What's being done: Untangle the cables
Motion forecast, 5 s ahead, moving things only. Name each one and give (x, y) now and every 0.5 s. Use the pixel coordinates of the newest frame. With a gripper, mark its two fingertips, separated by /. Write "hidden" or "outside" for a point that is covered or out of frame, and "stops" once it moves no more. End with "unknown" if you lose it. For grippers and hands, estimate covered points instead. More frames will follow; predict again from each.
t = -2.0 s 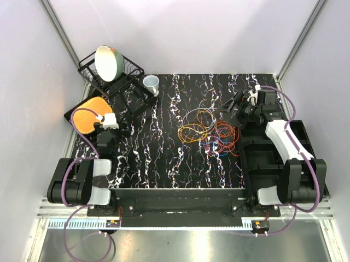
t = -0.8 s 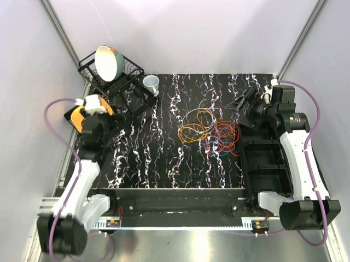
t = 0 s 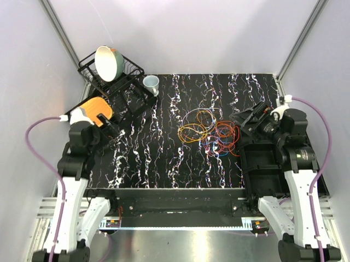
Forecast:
white cable: (199, 120) (199, 120) (199, 120) (199, 120) (199, 120) (200, 119) (201, 106) (163, 90) (152, 125) (152, 128) (152, 129)
left gripper: (100, 115)/(118, 133) (156, 119)/(161, 134) (193, 113)/(190, 125) (193, 120)/(186, 130) (193, 121)/(187, 130) (190, 121)/(187, 124) (192, 95)/(190, 98) (166, 73)/(164, 76) (184, 116)/(178, 117) (173, 106)/(167, 111) (164, 115)/(158, 119)
right gripper: (231, 116)/(244, 133) (224, 120)/(234, 131) (224, 120)/(234, 129) (222, 120)/(233, 129) (223, 120)/(234, 129) (224, 120)/(234, 130) (224, 115)/(235, 125) (223, 104)/(234, 118) (217, 109)/(230, 120) (213, 107)/(227, 118) (212, 110)/(225, 121)

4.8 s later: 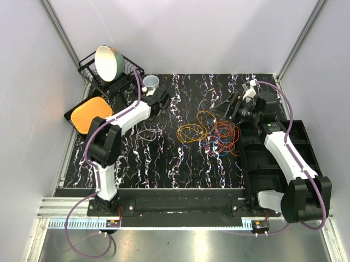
white cable: (151, 129) (154, 128) (160, 128) (171, 129) (174, 125) (174, 120) (172, 119) (172, 123) (200, 104) (255, 99) (272, 102)
left gripper: (166, 112)/(160, 116) (162, 119)/(155, 124) (160, 126)/(155, 130) (171, 121)/(168, 123) (176, 108)/(175, 110) (174, 95)/(172, 96) (170, 90)/(169, 92) (173, 90)/(166, 94) (163, 105)/(152, 109) (151, 124)/(144, 132) (145, 132)/(141, 145)
right gripper: (212, 109)/(225, 120) (211, 112)/(225, 123) (211, 114)/(224, 124) (207, 112)/(220, 122) (196, 119)/(207, 128) (186, 124)/(198, 133) (180, 123)/(191, 131) (182, 114)/(188, 119) (210, 88)/(212, 91) (256, 68)/(258, 71) (282, 59)/(284, 61)

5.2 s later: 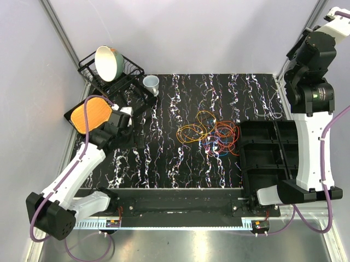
white cable: (272, 102) (270, 100) (273, 100) (275, 106) (277, 114) (279, 122) (270, 125) (260, 128) (255, 130) stops
right gripper: (287, 56)/(289, 59) (278, 65)/(280, 68) (283, 60)/(285, 63) (285, 61)/(287, 63) (287, 65)/(289, 67) (289, 69)/(291, 71) (279, 87)/(282, 90) (269, 107)/(272, 109) (264, 122)/(267, 123) (268, 126)/(270, 128) (263, 127)/(266, 130)

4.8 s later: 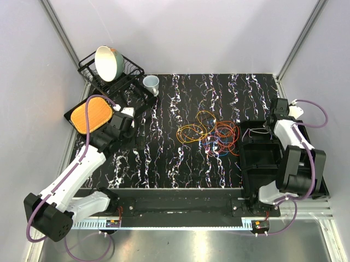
left gripper: (144, 134)/(141, 148) (144, 134)/(141, 148) (147, 135)/(143, 149) (167, 133)/(161, 147) (195, 132)/(188, 144) (202, 137)/(194, 147) (200, 130)/(193, 138) (196, 102)/(189, 112) (199, 118)/(192, 128) (204, 127)/(196, 137) (206, 132)/(197, 143)
right gripper: (265, 127)/(267, 129) (260, 128)/(266, 134) (259, 124)/(267, 132) (261, 116)/(270, 127) (257, 118)/(268, 130) (255, 120)/(266, 132) (253, 118)/(264, 130) (250, 112)/(261, 125) (247, 110)/(259, 123) (245, 111)/(257, 125) (244, 112)/(256, 125)

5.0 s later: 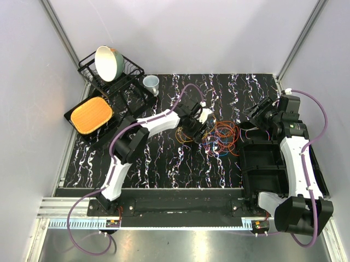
white cable: (255, 132) (255, 132) (255, 132) (257, 130) (262, 127) stops
yellow cable: (195, 129) (196, 132) (192, 127) (188, 125) (183, 133) (177, 143) (176, 144) (178, 117) (187, 103) (218, 116) (263, 132)
thin brown cable: (208, 128) (208, 128) (206, 126) (206, 125) (206, 126) (206, 126) (206, 126) (202, 120) (197, 115) (195, 114) (195, 114)
left gripper: (206, 132)/(197, 143) (197, 142)/(194, 144) (183, 125)/(181, 127) (173, 115)/(170, 117) (168, 128)/(166, 129) (165, 147)/(162, 148) (166, 145)/(163, 146) (165, 134)/(163, 135) (174, 122)/(172, 123) (213, 123)/(210, 125) (261, 147)/(259, 150)
right gripper: (244, 112)/(256, 125) (244, 112)/(255, 125) (233, 111)/(244, 123) (214, 115)/(226, 126) (190, 127)/(200, 136) (192, 132)/(200, 140) (195, 138)/(198, 141) (192, 113)/(195, 116) (198, 103)/(201, 105) (226, 119)/(229, 121) (260, 135)/(263, 138)

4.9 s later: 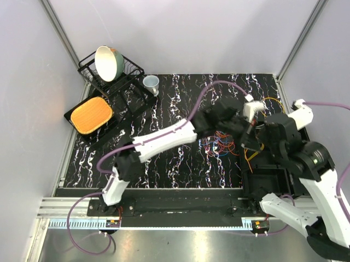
yellow cable: (262, 132) (276, 135) (277, 137) (269, 140) (262, 144) (258, 146) (255, 150) (254, 153) stops
left gripper: (261, 147)/(258, 150) (265, 149)/(262, 150) (263, 147)/(260, 149) (258, 148)/(253, 149) (243, 143)/(234, 150) (212, 144)/(203, 150) (181, 144)/(171, 146) (168, 144)/(157, 145) (165, 146)/(154, 146) stops
right gripper: (260, 134)/(262, 137) (267, 140)/(269, 143) (261, 142)/(264, 145) (251, 143)/(254, 145) (246, 145)/(249, 147) (244, 147)/(247, 150) (249, 155)/(253, 157) (250, 156)/(257, 158) (245, 155)/(255, 157) (247, 156)/(256, 162) (250, 155)/(259, 164)

